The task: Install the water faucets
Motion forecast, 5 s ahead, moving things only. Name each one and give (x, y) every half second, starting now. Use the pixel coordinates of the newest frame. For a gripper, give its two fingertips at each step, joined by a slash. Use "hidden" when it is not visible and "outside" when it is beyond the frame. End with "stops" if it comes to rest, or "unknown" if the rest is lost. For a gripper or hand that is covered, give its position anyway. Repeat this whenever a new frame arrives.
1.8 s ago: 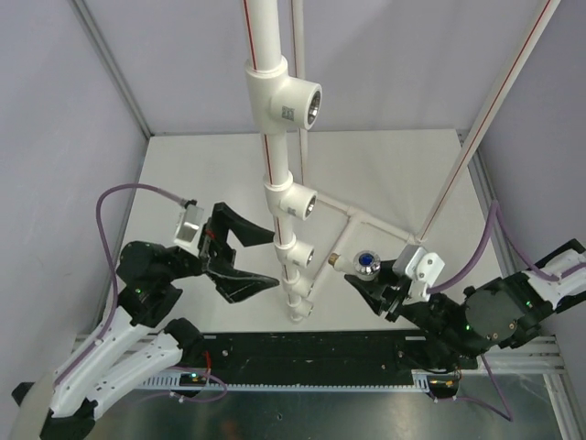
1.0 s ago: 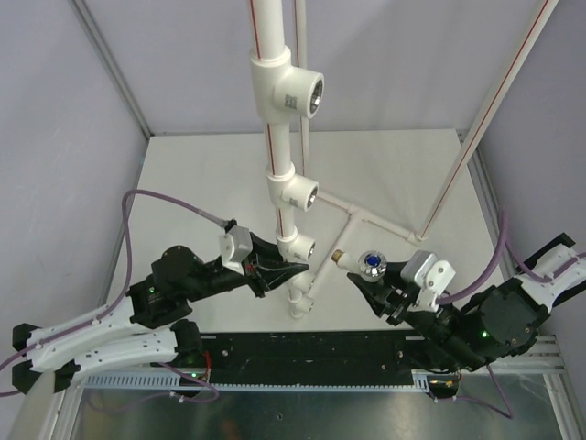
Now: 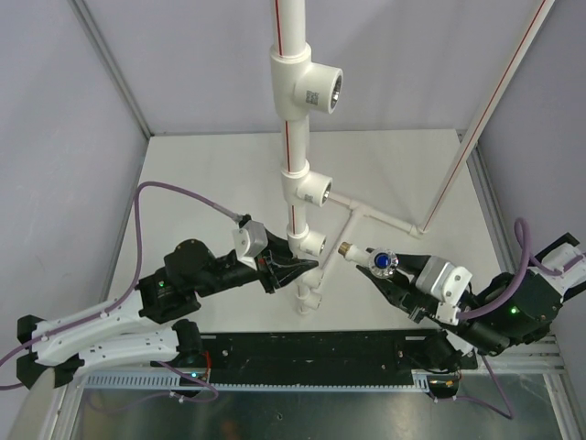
white faucet with chrome knob: (374, 261) (359, 259) (352, 259) (352, 260) (350, 263) (346, 265) (345, 265) (347, 260) (348, 252) (351, 243) (355, 243)
white pipe frame with threaded sockets: (304, 166) (304, 167) (304, 166) (303, 165) (300, 163) (296, 161) (295, 161) (296, 161) (293, 160) (285, 155) (291, 156)
robot's right gripper: (356, 264)/(364, 251) (341, 260)/(348, 247) (336, 260)/(343, 247) (336, 257)/(341, 244) (334, 253)/(339, 241) (331, 250)/(333, 240) (330, 254)/(332, 243) (328, 258)/(332, 245) (325, 260)/(330, 247) (319, 256)/(323, 247) (323, 249)/(324, 248)

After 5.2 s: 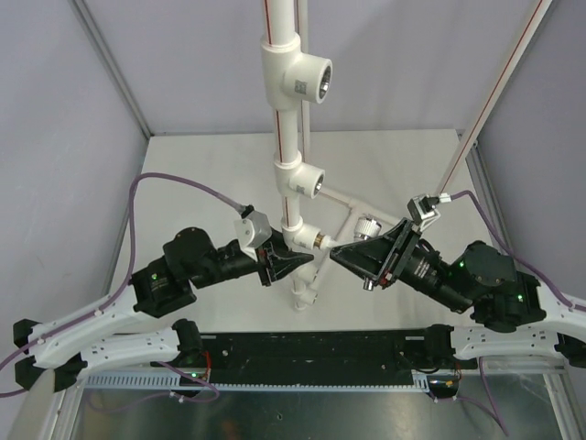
white faucet with chrome knob: (358, 244) (362, 246) (369, 245) (378, 240) (389, 243) (366, 262) (346, 273) (335, 273) stops
white pipe frame with threaded sockets: (297, 159) (302, 161) (306, 162) (307, 162) (306, 163) (301, 167) (289, 170) (275, 172) stops
robot's left gripper: (312, 247)/(316, 256) (315, 248)/(319, 258) (317, 249)/(321, 259) (318, 250)/(321, 259) (318, 250)/(321, 259) (318, 252)/(321, 262) (298, 256)/(300, 266) stops
robot's right gripper: (328, 250)/(328, 252) (335, 250)/(333, 256) (344, 250)/(338, 260) (351, 254)/(350, 257) (377, 260)/(380, 253) (362, 262)/(365, 252) (338, 250)/(338, 244) (335, 253)/(334, 248) (336, 254)/(335, 249) (333, 252)/(333, 247) (331, 252)/(331, 247)

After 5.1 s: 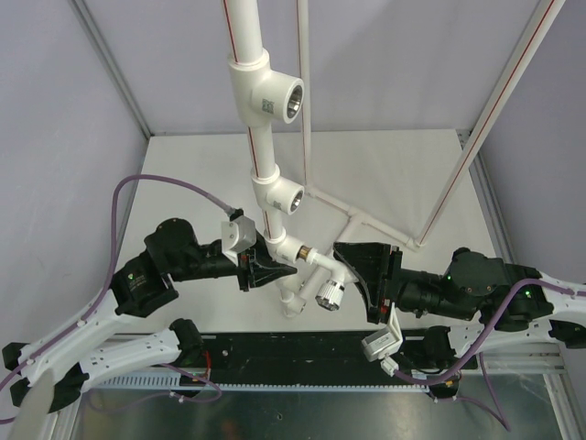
white faucet with chrome knob: (333, 275) (328, 277) (326, 274) (325, 269) (322, 263) (318, 255) (315, 245) (316, 238) (321, 236) (330, 242) (345, 255)
white pipe frame with threaded sockets: (277, 171) (277, 171) (276, 166) (277, 161) (274, 155) (269, 150) (263, 144) (261, 141) (262, 142) (266, 143) (278, 146)
robot's left gripper: (297, 258)/(299, 268) (297, 257)/(299, 267) (297, 256)/(299, 266) (299, 249)/(302, 259) (298, 248)/(301, 257) (294, 242)/(298, 251) (290, 236)/(295, 244) (289, 233)/(294, 242) (290, 234)/(295, 242) (292, 234)/(297, 242) (298, 235)/(303, 245)
robot's right gripper: (331, 253)/(330, 247) (327, 256)/(326, 251) (324, 256)/(323, 251) (325, 252)/(324, 244) (321, 253)/(322, 243) (312, 251)/(316, 241) (302, 250)/(307, 240) (297, 248)/(304, 240) (296, 248)/(302, 244) (283, 260)/(285, 259) (285, 272)/(286, 270)

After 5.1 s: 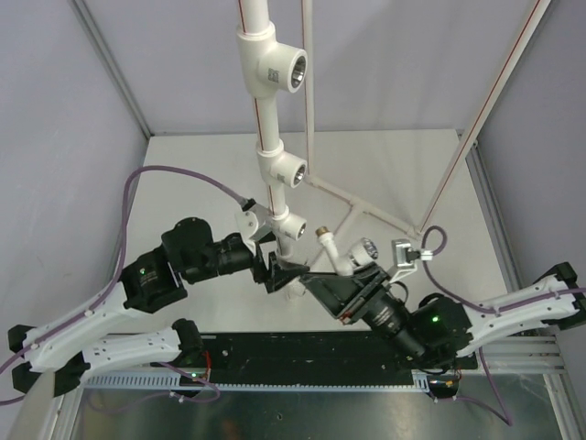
white faucet with chrome knob: (348, 258) (361, 289) (313, 347) (311, 336) (309, 326) (308, 318) (306, 310) (301, 290) (297, 269) (299, 264) (301, 261)
robot's left gripper: (295, 233)/(309, 264) (238, 251)/(249, 289) (287, 284)/(285, 317) (281, 284)/(271, 329) (295, 283)/(288, 323) (296, 290)/(290, 320) (296, 299)/(294, 310) (295, 285)/(293, 296) (285, 261)/(284, 272) (281, 252)/(281, 262) (288, 254)/(289, 262)
robot's right gripper: (302, 275)/(303, 273) (336, 304)/(339, 295) (298, 359)/(298, 347) (297, 370)/(295, 358) (293, 334)/(293, 323) (288, 328)/(288, 317) (289, 329)/(290, 316) (288, 317)/(304, 269) (292, 279)/(317, 243) (356, 307)/(381, 299) (370, 304)/(395, 310)

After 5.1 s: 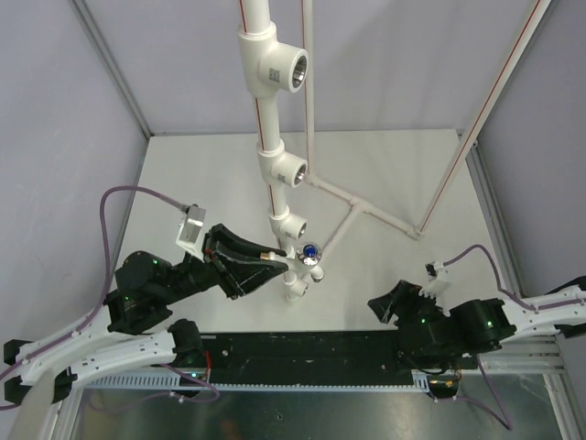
white faucet with chrome knob: (301, 260) (304, 262) (308, 264) (310, 271) (311, 271) (326, 269) (322, 271) (320, 273) (319, 273) stops
robot's left gripper: (288, 254)/(289, 262) (291, 256)/(293, 264) (293, 257)/(294, 265) (297, 262)/(297, 271) (296, 262)/(294, 273) (286, 255)/(282, 274) (298, 258)/(296, 272) (301, 265)/(300, 271) (298, 262)/(297, 268) stops
robot's right gripper: (370, 302)/(391, 306) (325, 287)/(349, 266) (322, 285)/(338, 249) (301, 287)/(308, 266) (303, 281)/(307, 269) (319, 278)/(322, 267) (310, 286)/(314, 274) (307, 293)/(315, 265) (289, 296)/(300, 262) (287, 291)/(298, 260) (287, 279)/(293, 265)

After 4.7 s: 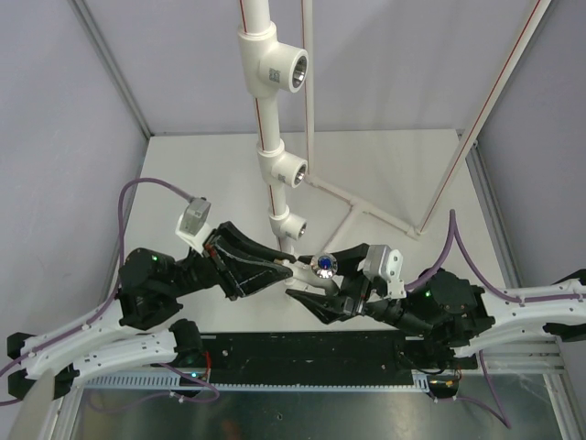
white faucet with chrome knob: (316, 271) (315, 270) (353, 260) (357, 253) (352, 246) (340, 245) (326, 246) (321, 250) (320, 259) (318, 268) (315, 269)
white pipe frame with threaded sockets: (281, 148) (281, 148) (281, 148) (281, 148) (281, 148) (280, 147) (279, 146) (280, 147) (274, 152) (267, 157) (266, 158)
robot's left gripper: (296, 261)/(294, 267) (294, 258)/(292, 265) (290, 254)/(282, 288) (227, 231)/(234, 262) (264, 220)/(284, 253) (282, 228)/(298, 261) (294, 224)/(304, 246) (304, 232)/(308, 241) (307, 235)/(311, 245) (298, 244)/(301, 254) (298, 245)/(300, 255)
robot's right gripper: (287, 288)/(299, 258) (288, 276)/(293, 264) (321, 270)/(326, 258) (345, 258)/(351, 247) (341, 245)/(347, 233) (326, 248)/(332, 236) (324, 240)/(329, 229) (321, 242)/(325, 231) (325, 241)/(328, 232) (314, 245)/(315, 238) (315, 246)/(316, 238)

